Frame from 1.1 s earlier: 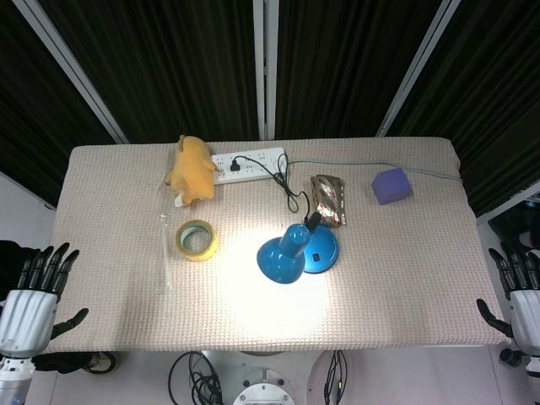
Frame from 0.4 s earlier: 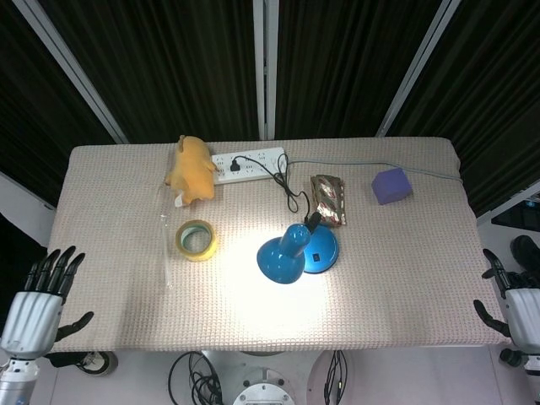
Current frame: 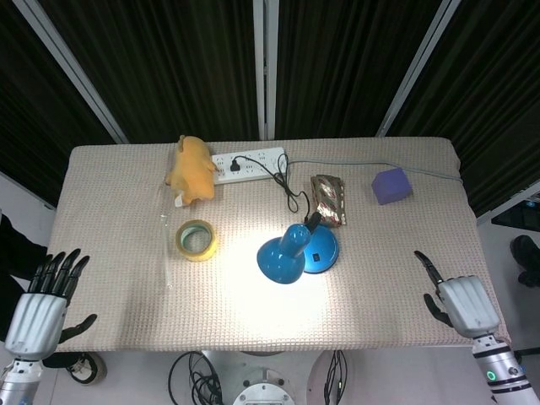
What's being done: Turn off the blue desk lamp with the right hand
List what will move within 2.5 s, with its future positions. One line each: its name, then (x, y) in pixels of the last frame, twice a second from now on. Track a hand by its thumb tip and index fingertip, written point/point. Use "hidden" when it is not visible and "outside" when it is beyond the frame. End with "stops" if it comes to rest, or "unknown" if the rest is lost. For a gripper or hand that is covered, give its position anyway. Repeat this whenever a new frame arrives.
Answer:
left robot hand: (95, 316)/(89, 257) (86, 316)/(74, 256) (84, 314)/(73, 254) stops
right robot hand: (425, 295)/(415, 251) (358, 286)/(338, 255) (343, 283)/(325, 254) (337, 283)/(317, 255) (352, 280)/(334, 249) (395, 272)/(382, 233)

